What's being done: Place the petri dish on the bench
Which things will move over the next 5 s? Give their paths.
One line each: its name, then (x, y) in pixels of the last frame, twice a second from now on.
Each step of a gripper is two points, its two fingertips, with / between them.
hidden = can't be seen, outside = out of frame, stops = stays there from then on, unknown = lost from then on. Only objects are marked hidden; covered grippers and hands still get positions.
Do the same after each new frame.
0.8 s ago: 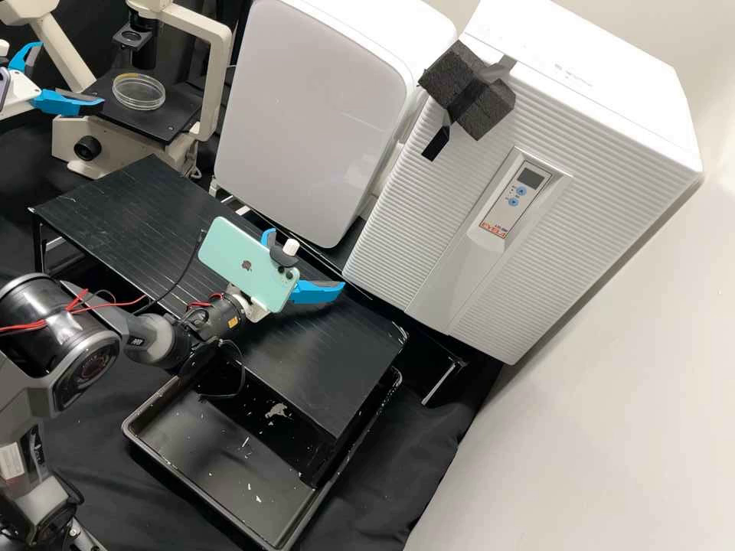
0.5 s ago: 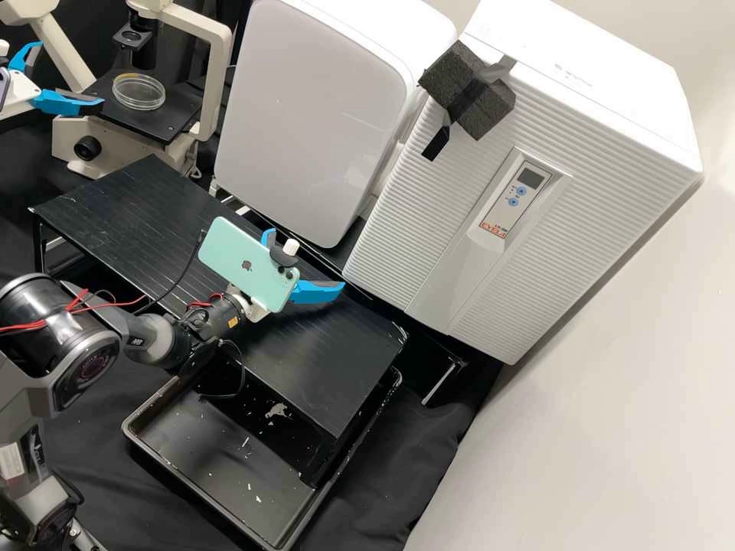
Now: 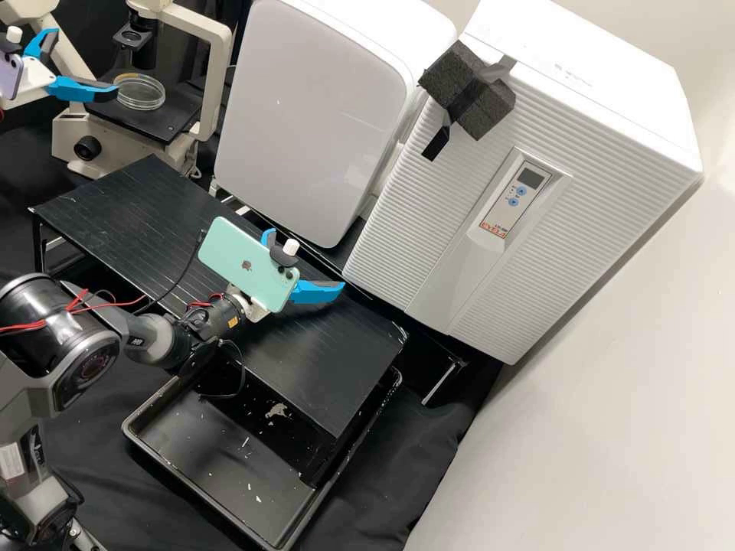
clear petri dish: (139, 91) (139, 91) (139, 91) (139, 91) (139, 91) (143, 93) (146, 95) (147, 96) (141, 95) (127, 93) (134, 108)
left gripper: (118, 88)/(57, 30) (142, 103)/(89, 50) (155, 108)/(103, 60) (163, 108)/(107, 62) (165, 110)/(111, 63) (163, 108)/(121, 69) (162, 106)/(128, 73) (163, 106)/(130, 73) (157, 104)/(124, 72) (143, 101)/(110, 70) (147, 119)/(120, 84)

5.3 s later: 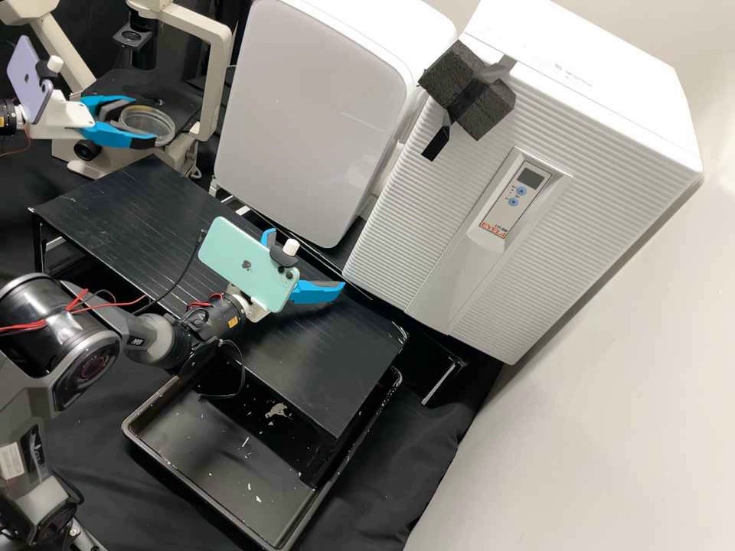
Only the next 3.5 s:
clear petri dish: (147, 125) (168, 172) (194, 220) (217, 239) (222, 250) (225, 257) stops
left gripper: (156, 138)/(136, 100) (160, 188)/(170, 141) (184, 239)/(206, 192) (203, 258)/(227, 209) (212, 268)/(232, 220) (214, 275)/(234, 225) (208, 280)/(231, 218) (178, 245)/(198, 167)

